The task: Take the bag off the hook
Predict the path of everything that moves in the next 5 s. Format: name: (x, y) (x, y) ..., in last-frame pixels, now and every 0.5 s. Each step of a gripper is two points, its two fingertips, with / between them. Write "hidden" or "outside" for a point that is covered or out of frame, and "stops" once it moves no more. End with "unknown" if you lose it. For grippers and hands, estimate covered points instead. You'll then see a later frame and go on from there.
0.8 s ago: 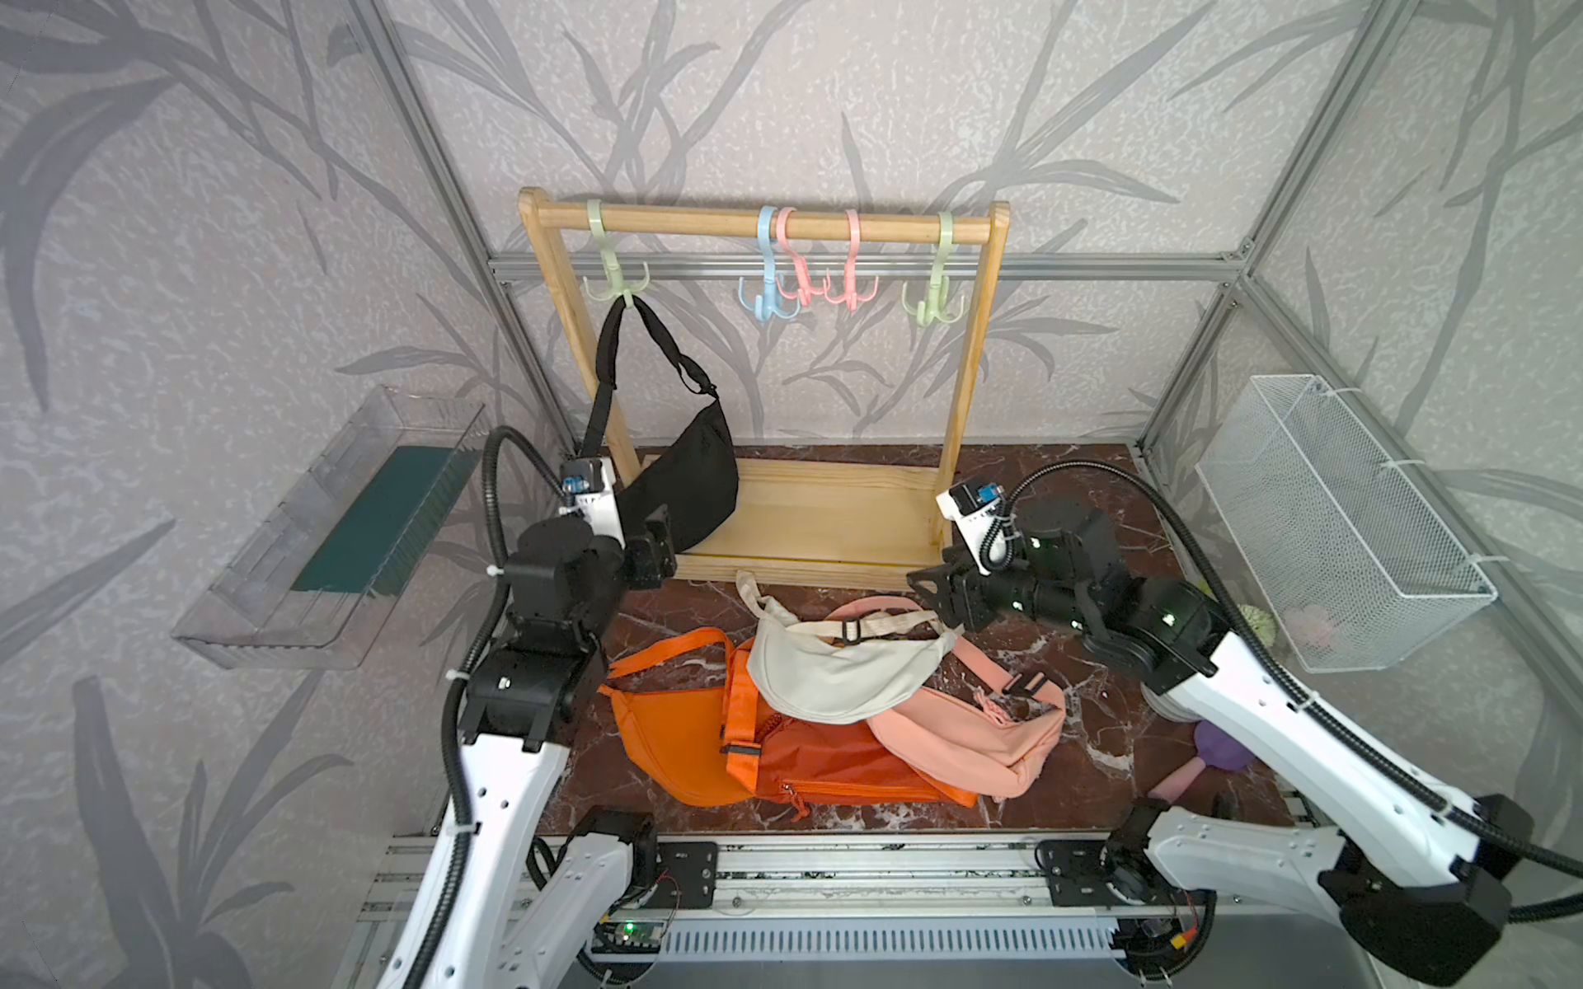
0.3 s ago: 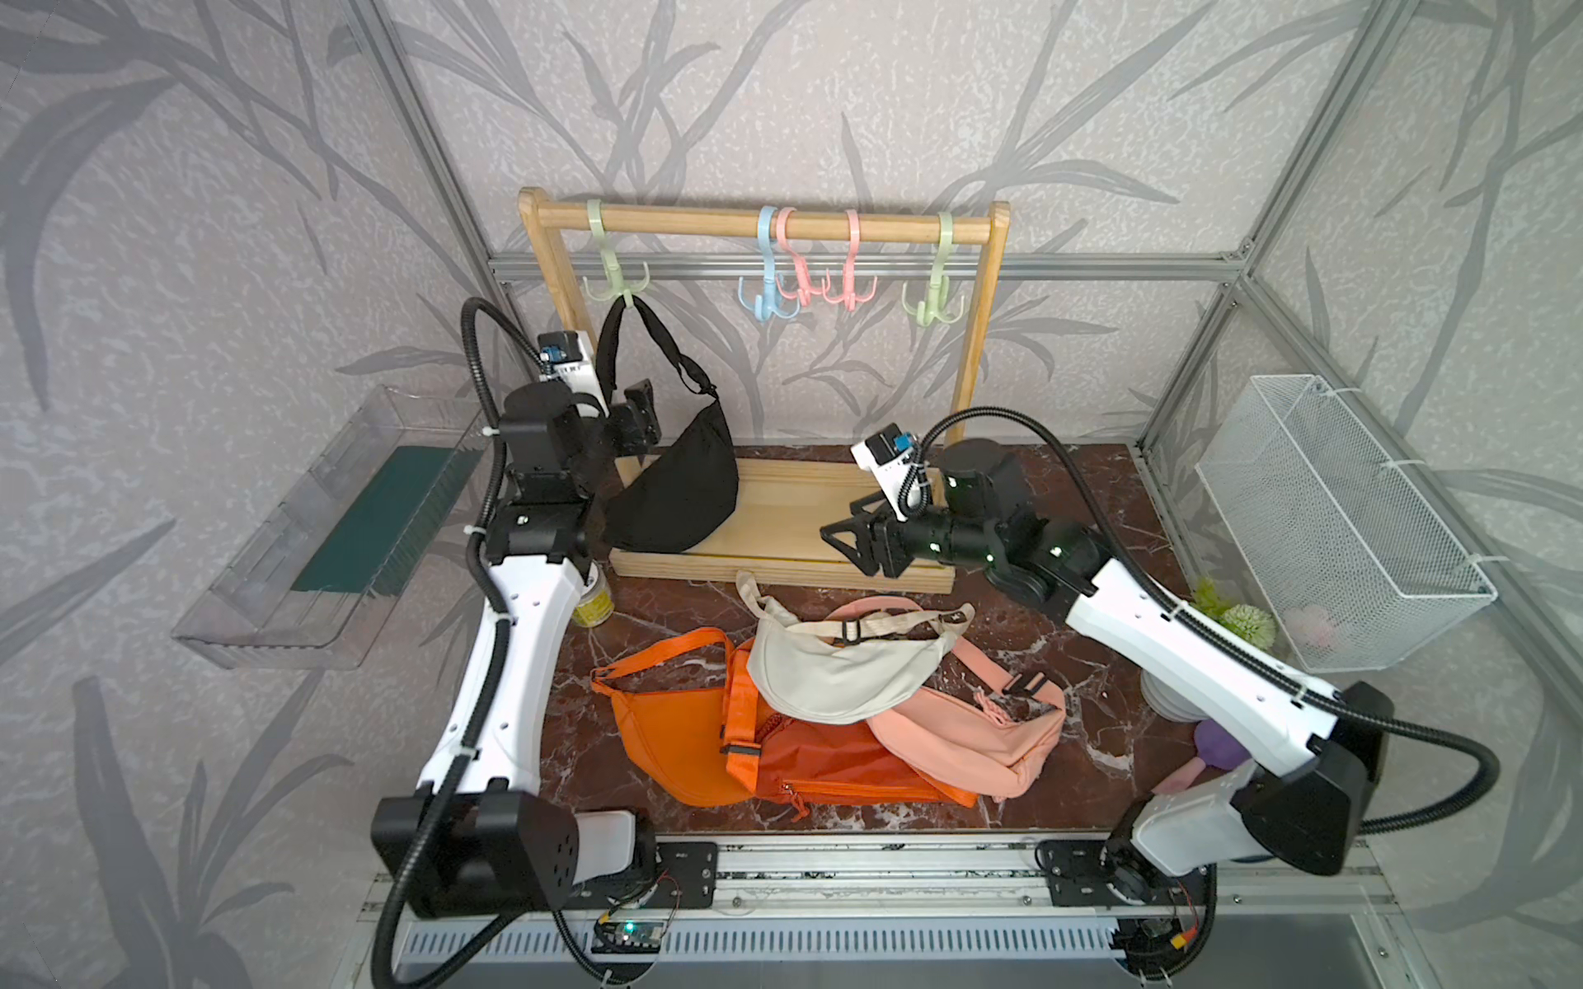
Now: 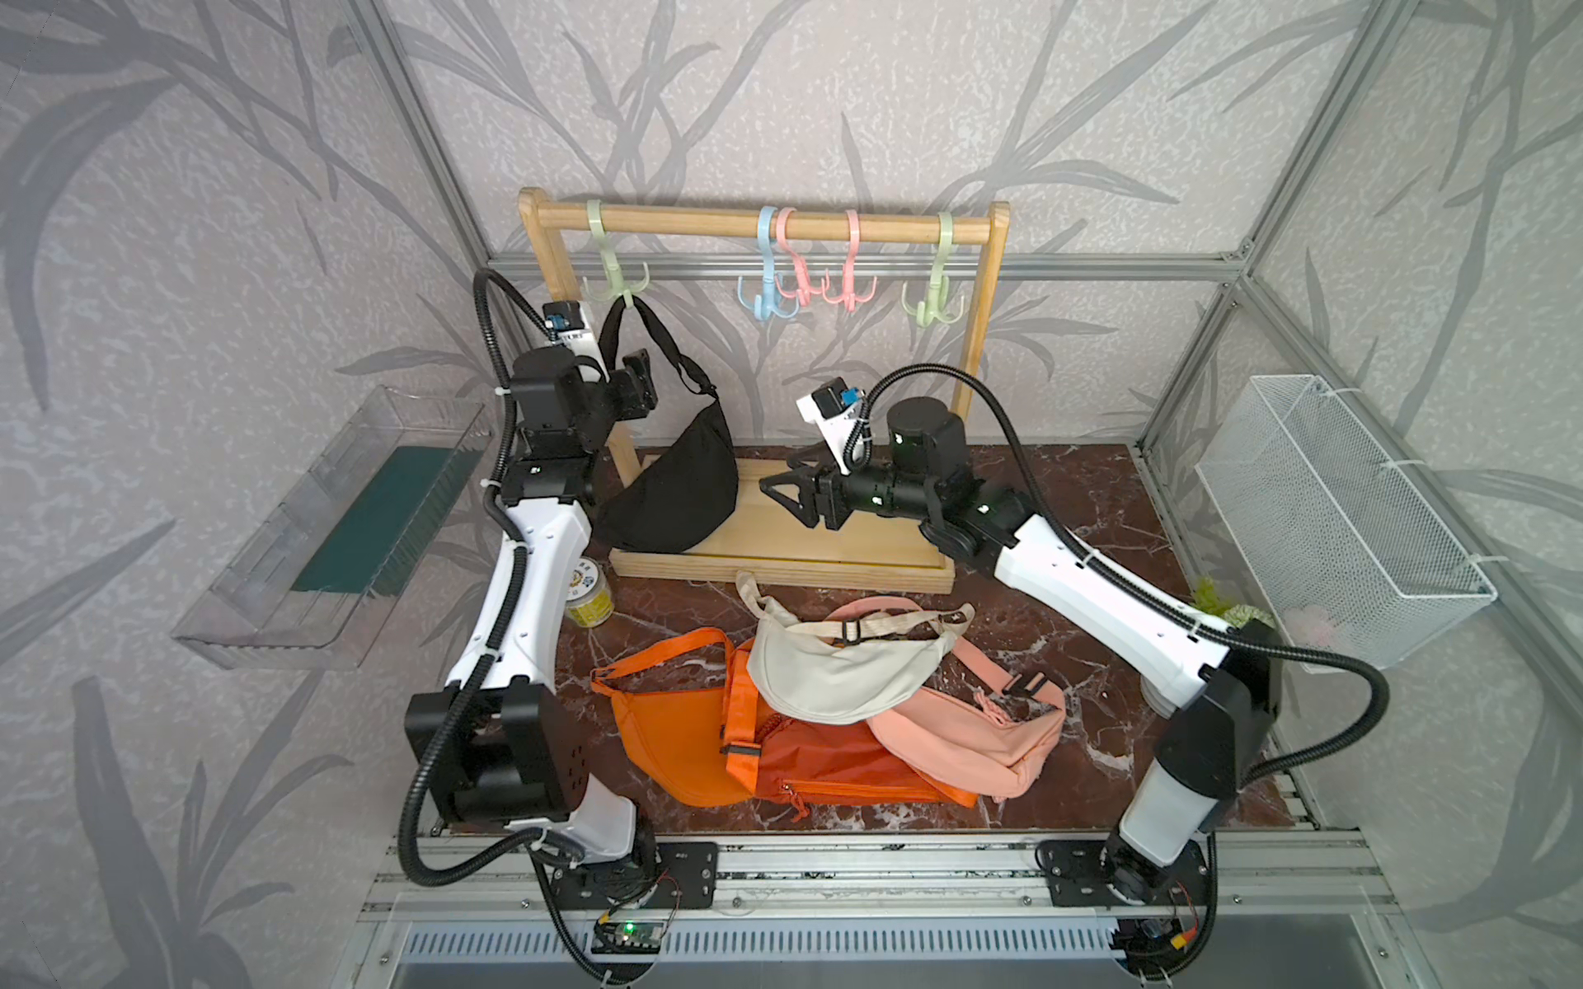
black sling bag: (673, 467) (673, 467) (673, 467) (669, 461) (651, 441) (652, 431) (690, 508) (743, 586) (781, 630) (794, 643) (801, 651)
robot's left gripper: (596, 358)/(643, 353) (586, 333)/(623, 331) (597, 332)/(607, 331) (587, 300)/(588, 299) (569, 245)/(570, 245) (592, 244)/(592, 243) (624, 274)/(625, 274) (705, 405)/(705, 405) (756, 470)/(756, 471) (780, 511)/(780, 512) (793, 573)/(797, 575)
robot's right gripper: (762, 483)/(786, 460) (735, 493)/(757, 474) (733, 490)/(755, 472) (733, 488)/(755, 472) (736, 487)/(757, 474) (744, 483)/(768, 467) (791, 454)/(823, 417) (838, 551)/(861, 479) (853, 607)/(876, 544) (830, 617)/(859, 565) (844, 606)/(881, 566)

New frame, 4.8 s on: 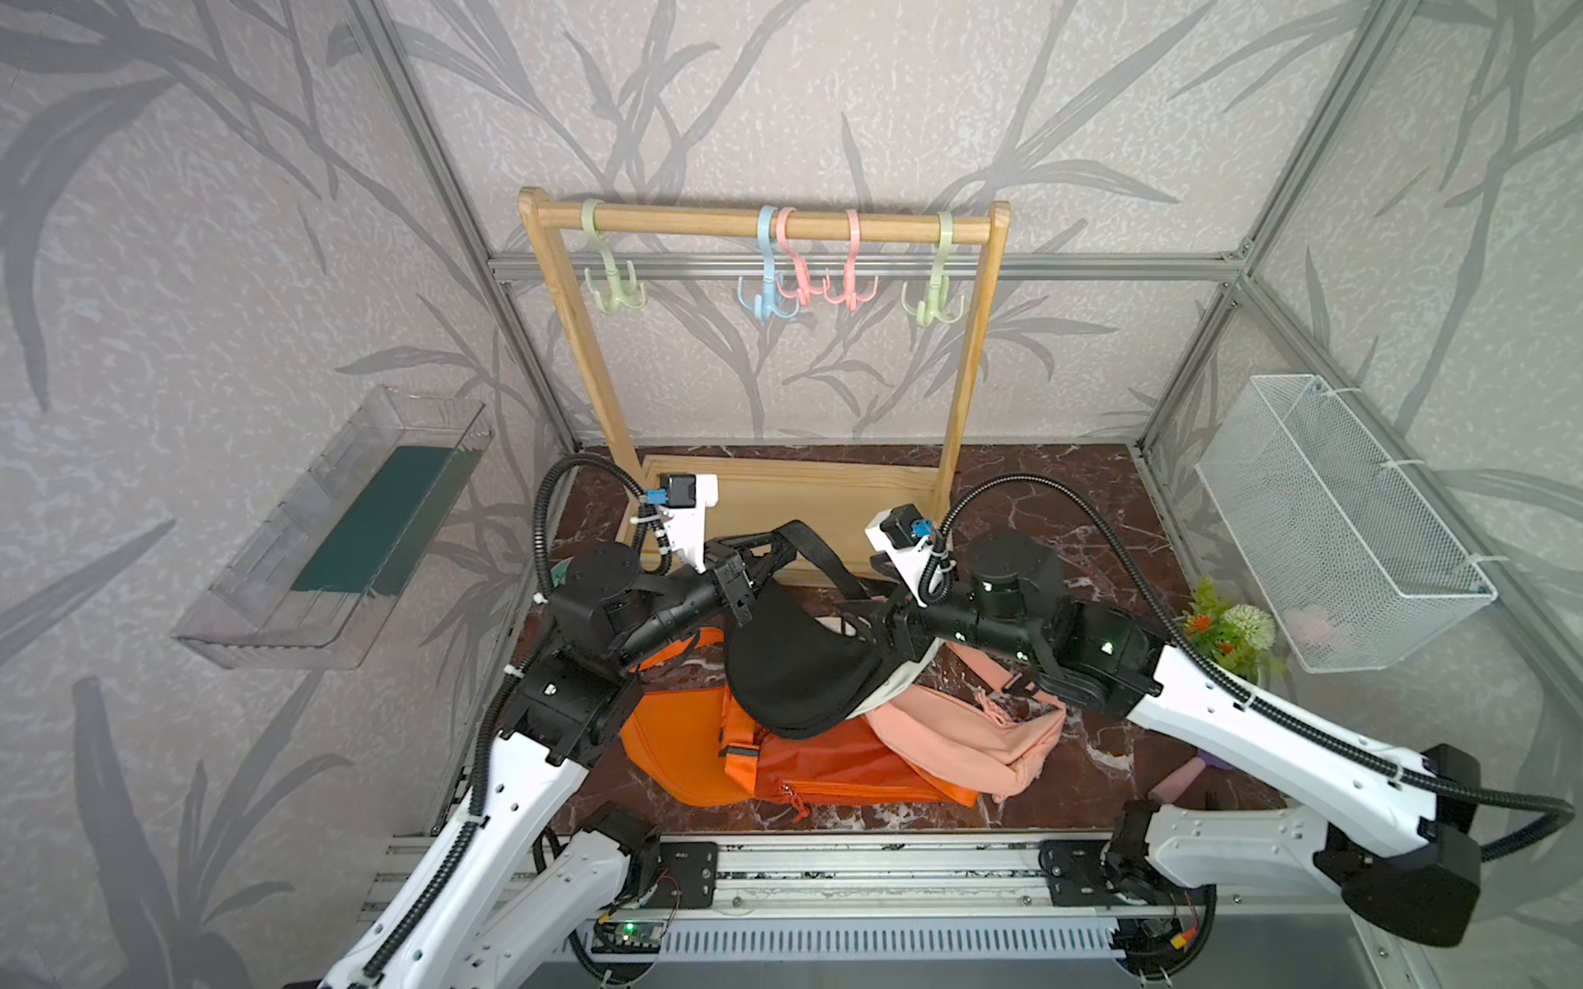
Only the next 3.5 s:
robot's left gripper: (792, 539)/(792, 539) (747, 575)/(797, 587) (647, 561)/(719, 557) (581, 588)/(645, 566) (597, 603)/(657, 585) (605, 593)/(664, 577) (604, 589)/(663, 573) unknown
robot's right gripper: (835, 609)/(869, 566) (869, 587)/(912, 549) (953, 553)/(1008, 528) (1051, 587)/(1103, 588) (1014, 586)/(1061, 576) (1019, 580)/(1078, 574) (1018, 582)/(1077, 576) unknown

